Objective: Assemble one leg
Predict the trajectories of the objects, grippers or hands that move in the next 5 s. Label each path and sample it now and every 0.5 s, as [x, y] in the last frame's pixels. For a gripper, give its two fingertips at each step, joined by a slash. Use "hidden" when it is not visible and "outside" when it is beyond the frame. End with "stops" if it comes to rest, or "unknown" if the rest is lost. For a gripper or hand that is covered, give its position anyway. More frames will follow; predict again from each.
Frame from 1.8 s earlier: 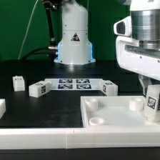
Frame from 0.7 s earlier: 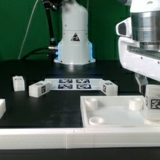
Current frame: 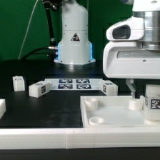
gripper: [141, 98]/outside [142, 100]/outside [150, 99]/outside [150, 99]/outside [151, 98]/outside [155, 97]/outside [154, 97]/outside [145, 96]/outside [141, 98]/outside [139, 101]/outside [148, 100]/outside

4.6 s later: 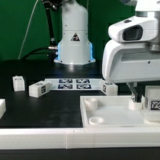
gripper: [139, 101]/outside [148, 100]/outside [147, 99]/outside [148, 99]/outside [154, 98]/[159, 104] [153, 97]/outside [146, 96]/outside [140, 98]/outside [139, 100]/outside [148, 100]/outside [147, 100]/outside

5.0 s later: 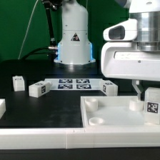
gripper: [147, 100]/outside [149, 99]/outside [155, 98]/[158, 103] [155, 97]/[157, 105] [147, 96]/outside [141, 99]/outside [140, 99]/outside [145, 99]/outside [148, 99]/outside [147, 98]/outside [151, 96]/[158, 102]

